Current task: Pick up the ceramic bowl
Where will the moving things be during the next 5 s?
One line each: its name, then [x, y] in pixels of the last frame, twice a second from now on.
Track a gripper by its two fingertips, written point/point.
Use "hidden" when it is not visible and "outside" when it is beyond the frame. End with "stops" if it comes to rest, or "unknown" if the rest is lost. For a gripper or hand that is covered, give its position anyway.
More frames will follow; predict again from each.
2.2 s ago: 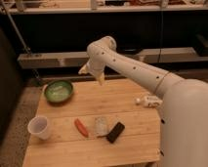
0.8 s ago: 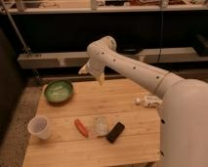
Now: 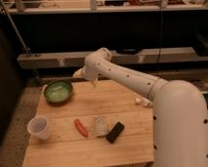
robot's right gripper: [93, 85]/[74, 76] [86, 87]/[68, 80] [81, 90]/[63, 84] [80, 92]/[62, 86] [81, 92]/[64, 85] [80, 91]/[64, 83] [77, 90]/[61, 83] [76, 91]/[60, 84] [74, 92]/[62, 87] [72, 92]/[64, 88] [69, 90]/[68, 89]

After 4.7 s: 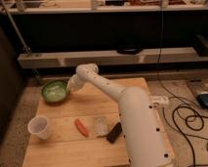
green ceramic bowl: [55, 92] [55, 92] [53, 92] [53, 92] [53, 92] [53, 92] [53, 92] [52, 92] [50, 92] stops
robot's right gripper: [71, 91]/[65, 89] [70, 90]/[67, 89] [74, 92]/[60, 89] [76, 93]/[58, 88] [76, 93]/[58, 88] [73, 93]/[56, 88] [73, 93]/[56, 87] [68, 92]/[59, 89] [67, 93]/[60, 91] [69, 94]/[56, 92] [67, 94]/[59, 93]

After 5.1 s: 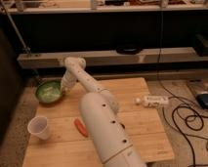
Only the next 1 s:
green ceramic bowl: [49, 93] [51, 93] [56, 89]
robot's right gripper: [67, 94]/[60, 93] [64, 94]/[63, 94] [69, 91]/[69, 91]

